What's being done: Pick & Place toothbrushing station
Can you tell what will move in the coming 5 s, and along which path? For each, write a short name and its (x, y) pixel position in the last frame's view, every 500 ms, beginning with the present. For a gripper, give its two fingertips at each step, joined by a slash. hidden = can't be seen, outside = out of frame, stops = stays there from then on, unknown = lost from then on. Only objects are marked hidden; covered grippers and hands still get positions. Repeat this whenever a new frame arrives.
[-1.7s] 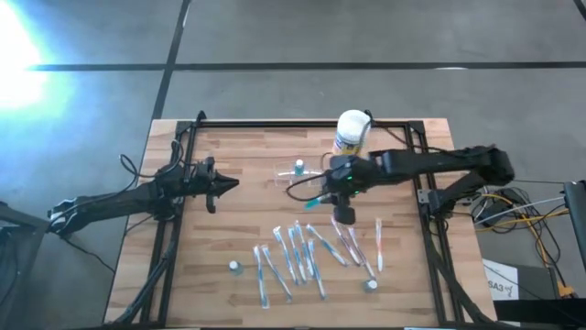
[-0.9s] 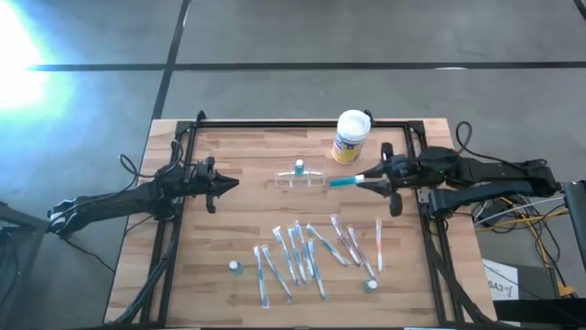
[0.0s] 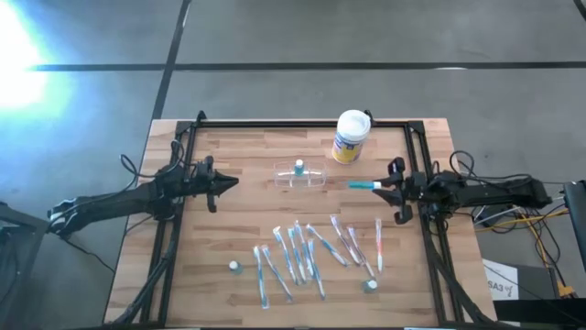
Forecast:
teal bottle with white cap: (364, 185) (365, 184) (363, 184) (358, 179) (350, 164) (332, 155) hidden hidden hidden hidden (291, 179)
robot's right gripper: (373, 189)/(372, 183) (373, 187)/(373, 182) (372, 188)/(372, 183) (367, 183)/(367, 178) (360, 170)/(361, 165) (340, 155)/(341, 150) (317, 161)/(316, 156) (306, 167)/(305, 162) (302, 173)/(301, 168) (296, 177)/(295, 173) (294, 178)/(294, 174)

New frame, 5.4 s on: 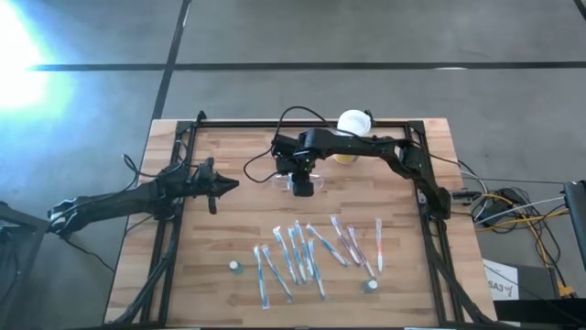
robot's left gripper: (239, 184)/(239, 185) (239, 184)/(239, 185) (239, 184)/(239, 185) (239, 184)/(239, 185) (239, 185)/(239, 187) (239, 183)/(239, 185) (239, 182)/(239, 184) (240, 184)/(240, 186) (238, 186)/(238, 186) (218, 167)/(218, 167) (219, 180)/(219, 180)
robot's right gripper: (295, 181)/(294, 176) (295, 182)/(294, 176) (294, 181)/(294, 174) (295, 175)/(295, 167) (305, 153)/(304, 149) (361, 160)/(361, 160) (381, 175)/(381, 174) (386, 182)/(386, 182) (377, 183)/(377, 183) stops

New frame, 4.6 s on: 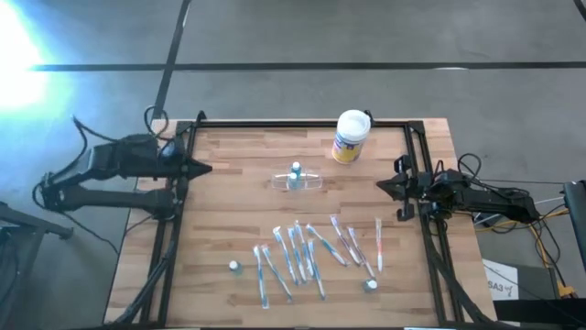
robot's left gripper: (217, 171)/(217, 171) (220, 186)/(220, 186) (229, 221)/(230, 226) (229, 245)/(233, 258) (234, 257)/(235, 270) (236, 262)/(238, 274) stops

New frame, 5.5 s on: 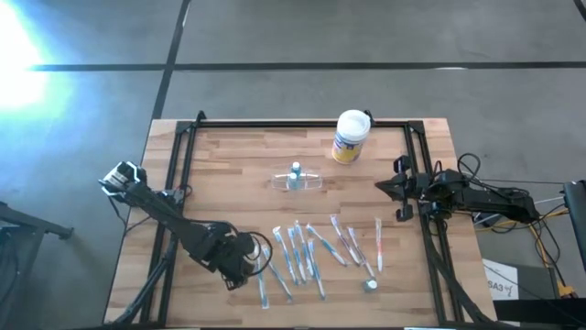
robot's left gripper: (237, 254)/(241, 266) (233, 258)/(238, 270) (232, 262)/(237, 273) (233, 264)/(237, 275) (234, 263)/(238, 272) (229, 261)/(230, 267) (231, 246)/(231, 252) (228, 211)/(227, 217) (224, 202)/(225, 207) (230, 206)/(230, 211) (236, 200)/(236, 205)

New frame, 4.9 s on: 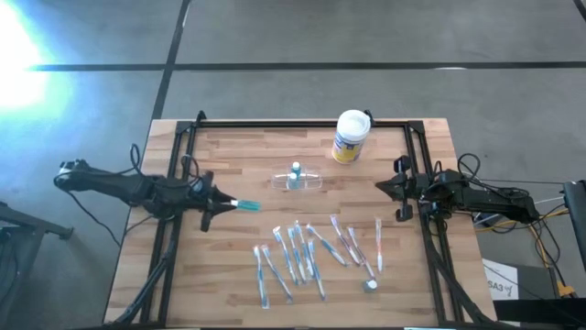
teal bottle with white cap: (245, 205) (246, 206) (246, 206) (254, 188) (274, 179) (294, 170) (300, 170) stops
robot's left gripper: (235, 200)/(235, 206) (235, 202)/(235, 207) (235, 201)/(235, 206) (243, 180)/(243, 186) (264, 156)/(265, 162) (292, 159)/(291, 165) (300, 163)/(298, 168) (299, 163)/(298, 169) (299, 161)/(297, 166) (296, 161)/(294, 167) (294, 164)/(292, 169)

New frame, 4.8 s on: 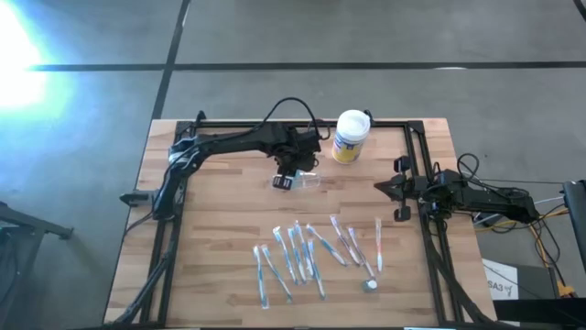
robot's left gripper: (293, 164)/(292, 169) (296, 165)/(294, 170) (296, 165)/(294, 171) (295, 167)/(293, 173) (298, 165)/(295, 173) (297, 163)/(293, 174) (298, 160)/(294, 171) (303, 170)/(302, 173) (301, 174)/(301, 174) (299, 167)/(299, 167) (294, 168)/(294, 168)

